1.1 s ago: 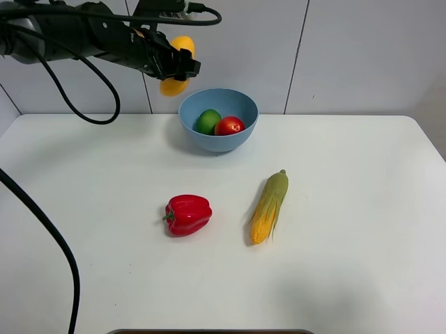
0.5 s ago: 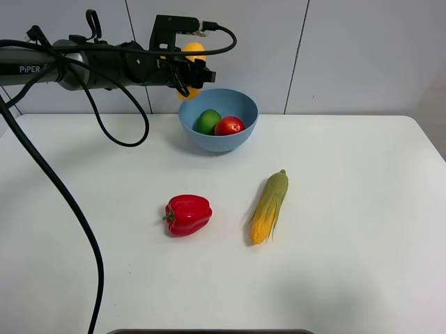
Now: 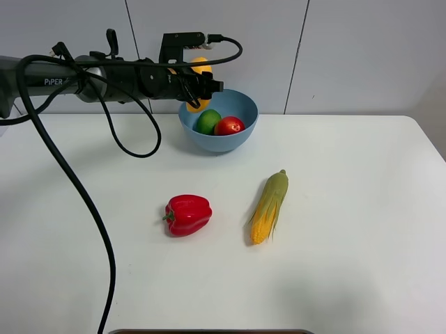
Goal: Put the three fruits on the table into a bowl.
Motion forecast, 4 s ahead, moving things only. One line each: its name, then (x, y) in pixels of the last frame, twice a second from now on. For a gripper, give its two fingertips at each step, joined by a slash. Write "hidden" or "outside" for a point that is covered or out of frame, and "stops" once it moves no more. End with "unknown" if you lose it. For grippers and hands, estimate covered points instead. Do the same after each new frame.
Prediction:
yellow mango: (199, 84) (200, 93) (205, 109) (208, 120) stops
black robot gripper: (222, 87)/(210, 78) (222, 87)/(212, 78) (209, 92)/(211, 85) (174, 99)/(192, 95) (82, 110)/(127, 109) (24, 96)/(82, 96) outside outside outside

